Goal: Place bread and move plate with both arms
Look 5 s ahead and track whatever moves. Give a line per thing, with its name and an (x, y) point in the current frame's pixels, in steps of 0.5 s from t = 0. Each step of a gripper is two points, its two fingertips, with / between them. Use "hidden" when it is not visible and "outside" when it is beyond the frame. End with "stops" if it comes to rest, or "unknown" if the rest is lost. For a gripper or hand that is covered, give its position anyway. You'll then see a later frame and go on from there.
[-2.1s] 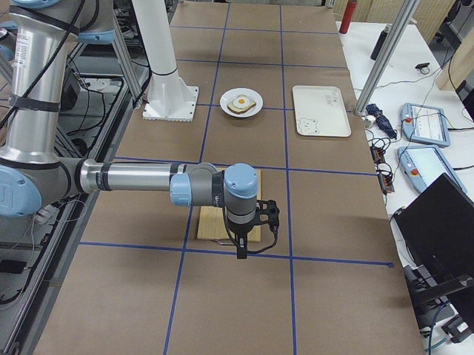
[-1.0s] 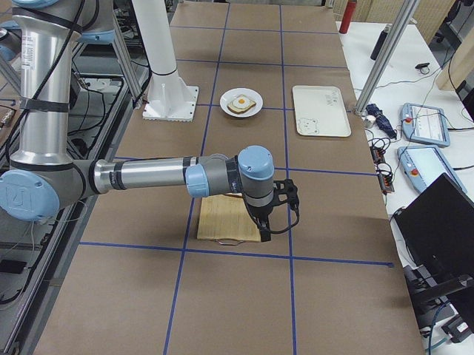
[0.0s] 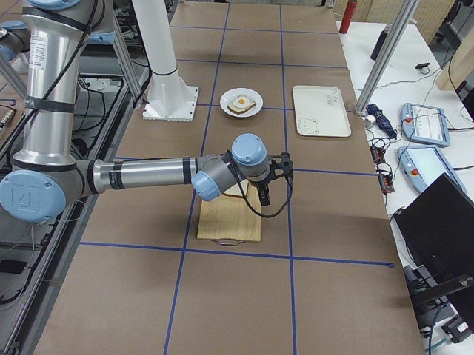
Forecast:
robot's right gripper: (262, 177)/(267, 200) (255, 176)/(254, 195) (238, 186)/(238, 201) (238, 184)/(238, 198) (239, 186)/(239, 200) (239, 188)/(239, 198) (239, 187)/(239, 196) (240, 189)/(240, 189) (241, 183)/(241, 184) (242, 170)/(242, 171) (260, 139)/(260, 140)

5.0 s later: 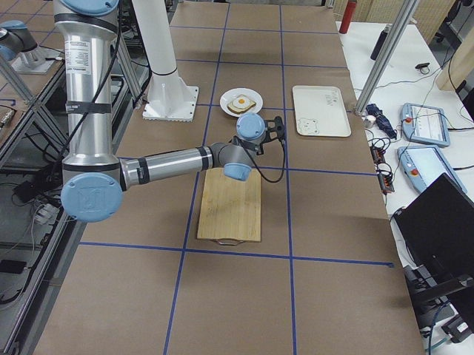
robot's left gripper: outside outside outside outside outside outside outside outside outside outside/(268, 2) (274, 17)/(271, 17)
robot's right gripper: (258, 143)/(259, 143) (265, 103)/(265, 104) (253, 91)/(253, 91) (246, 92)/(246, 93) (246, 97)/(246, 97) (249, 101)/(249, 101) (252, 100)/(252, 100) (252, 98)/(255, 101) (262, 85)/(269, 99) (282, 110)/(286, 127) (285, 161)/(292, 179)

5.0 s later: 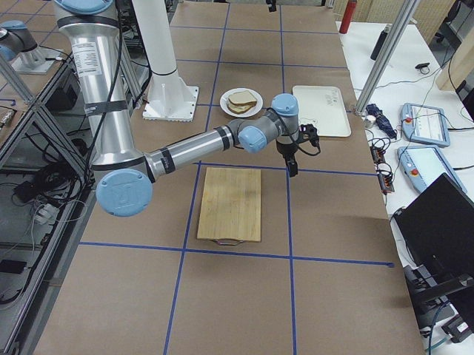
robot's left gripper: (274, 16)/(271, 16) (273, 41)/(271, 40) (259, 72)/(258, 72) (244, 85)/(244, 84) (238, 89)/(238, 88) (238, 91)/(238, 89) (237, 89)/(238, 86) (237, 86)/(238, 83) (238, 90)/(239, 88) (238, 93)/(240, 91) (234, 95)/(236, 93)
robot's right gripper: (286, 158)/(292, 176) (269, 201)/(276, 222) (249, 225)/(253, 250) (247, 226)/(252, 251) (250, 225)/(255, 250) (252, 226)/(257, 250) stops

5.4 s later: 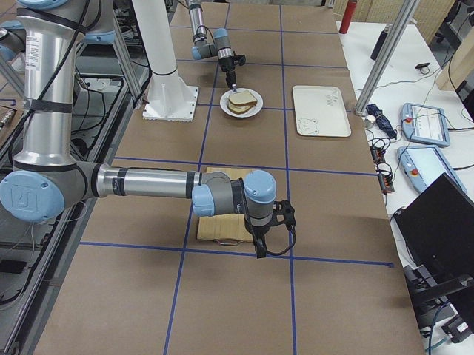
plain bread slice: (242, 98) (243, 98) (243, 99) (252, 95) (274, 91) (300, 90) (320, 92) (322, 96) stops
white plate with egg toast: (241, 103) (241, 104) (242, 104) (250, 100) (272, 96) (298, 95) (318, 96) (321, 101) stops
robot's left gripper: (233, 96)/(234, 95) (234, 97)/(234, 97) (233, 96)/(234, 96) (237, 93)/(238, 93) (257, 89)/(257, 88) (286, 90)/(287, 89) (302, 96)/(303, 96) (304, 101)/(304, 100) (293, 100)/(302, 96) (277, 89)/(286, 86) (264, 69)/(268, 74)
robot's right gripper: (255, 229)/(259, 254) (255, 230)/(260, 254) (257, 230)/(262, 255) (258, 230)/(263, 254) (259, 230)/(264, 255) (260, 231)/(265, 255) (263, 231)/(269, 255) (268, 232)/(273, 257) stops

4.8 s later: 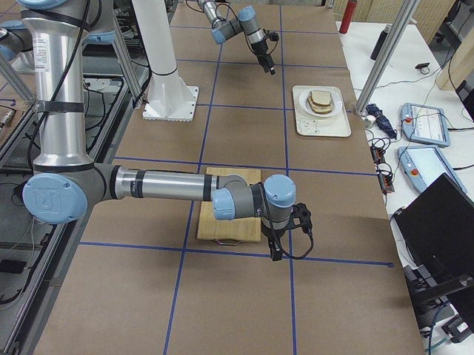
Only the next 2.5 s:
robot's left gripper: (268, 76)/(273, 77) (265, 57)/(266, 65) (273, 31)/(269, 41) (267, 12)/(265, 20) (261, 2)/(260, 9) outside/(256, 4)

